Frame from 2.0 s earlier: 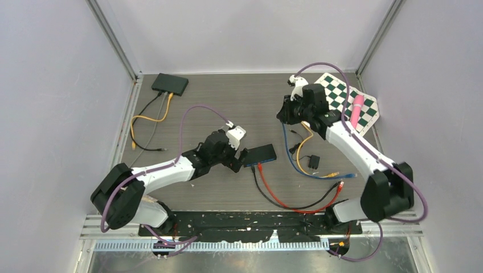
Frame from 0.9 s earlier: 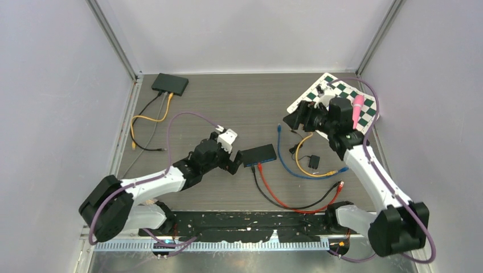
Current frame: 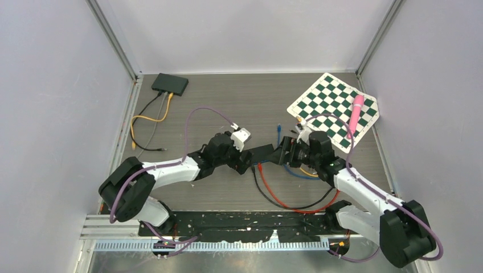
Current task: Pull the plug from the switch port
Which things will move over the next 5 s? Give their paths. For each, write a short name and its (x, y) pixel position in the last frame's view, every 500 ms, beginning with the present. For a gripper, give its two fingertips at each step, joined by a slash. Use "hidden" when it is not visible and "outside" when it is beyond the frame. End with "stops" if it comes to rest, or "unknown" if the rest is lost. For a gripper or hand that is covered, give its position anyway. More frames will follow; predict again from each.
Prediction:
robot's left gripper: (236, 149)/(251, 163) (237, 153)/(250, 169) (244, 152)/(253, 168) (243, 150)/(252, 169) (241, 147)/(251, 166) (241, 146)/(250, 166) (246, 148)/(253, 168) (248, 150)/(254, 170) (246, 150)/(254, 169) stops
robot's right gripper: (266, 158)/(278, 160) (261, 166)/(273, 168) (260, 169)/(271, 171) (260, 169)/(270, 171) (264, 161)/(274, 163) (267, 147)/(281, 147) (263, 152)/(277, 152) (263, 152)/(276, 151) (263, 151)/(276, 151) (263, 155)/(277, 154) (264, 167)/(274, 168)

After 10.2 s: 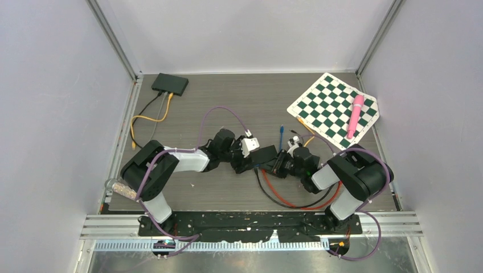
red ethernet cable: (294, 207) (297, 202) (299, 196) (301, 191) (314, 189) (319, 187) (308, 181) (299, 170) (295, 164) (296, 171) (296, 171)
robot's right gripper: (261, 167)/(262, 168) (260, 176)/(261, 177) (268, 172)/(269, 172) (275, 145)/(276, 145) (290, 142)/(290, 140) (287, 122)/(289, 121) (282, 117)/(284, 117) (276, 115)/(277, 116) (273, 112)/(277, 114) (283, 115)/(292, 118) (275, 157)/(282, 159)

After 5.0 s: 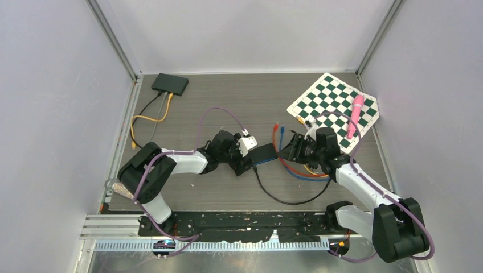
robot's right gripper: (277, 154)/(285, 156) (262, 164)/(269, 166) (256, 167)/(261, 169) (255, 165)/(259, 168) stops

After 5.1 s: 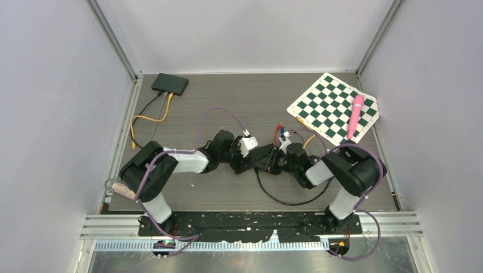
black ethernet cable: (292, 204) (292, 205) (292, 205) (292, 205) (292, 204) (292, 203) (295, 200) (299, 195) (304, 190) (307, 179) (301, 170)
robot's left gripper: (245, 154)/(251, 167) (246, 155)/(252, 167) (246, 154)/(252, 167) (246, 154)/(252, 167) (245, 154)/(251, 166) (245, 153)/(251, 166) (244, 153)/(251, 165) (240, 152)/(250, 170) (231, 146)/(246, 161) (216, 136)/(236, 146) (210, 141)/(231, 149)
robot's right gripper: (253, 165)/(256, 167) (254, 167)/(257, 169) (255, 167)/(257, 169) (255, 165)/(257, 167) (255, 164)/(257, 167) (255, 165)/(256, 166) (257, 174)/(258, 175) (266, 173)/(267, 174) (295, 130)/(297, 130) (293, 117)/(294, 118) (292, 110)/(294, 111)

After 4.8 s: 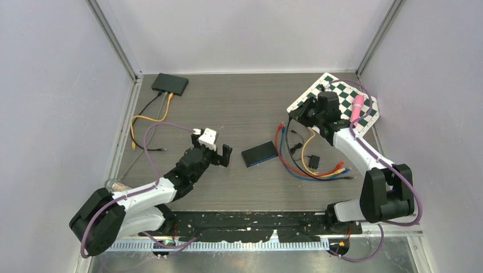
robot's left gripper: (211, 139)/(231, 147) (211, 137)/(232, 145) (215, 141)/(236, 146) (227, 151)/(243, 151) (239, 155)/(252, 155) (250, 149)/(261, 148) (217, 130)/(238, 131) (147, 133)/(168, 123) (139, 117)/(159, 107) (138, 122)/(153, 110) (142, 126)/(152, 116)
robot's right gripper: (291, 115)/(292, 116) (293, 106)/(296, 110) (289, 103)/(299, 110) (266, 132)/(274, 134) (267, 144)/(275, 146) (276, 153)/(283, 155) (268, 134)/(279, 136) (267, 136)/(277, 138) (267, 140)/(277, 141) stops

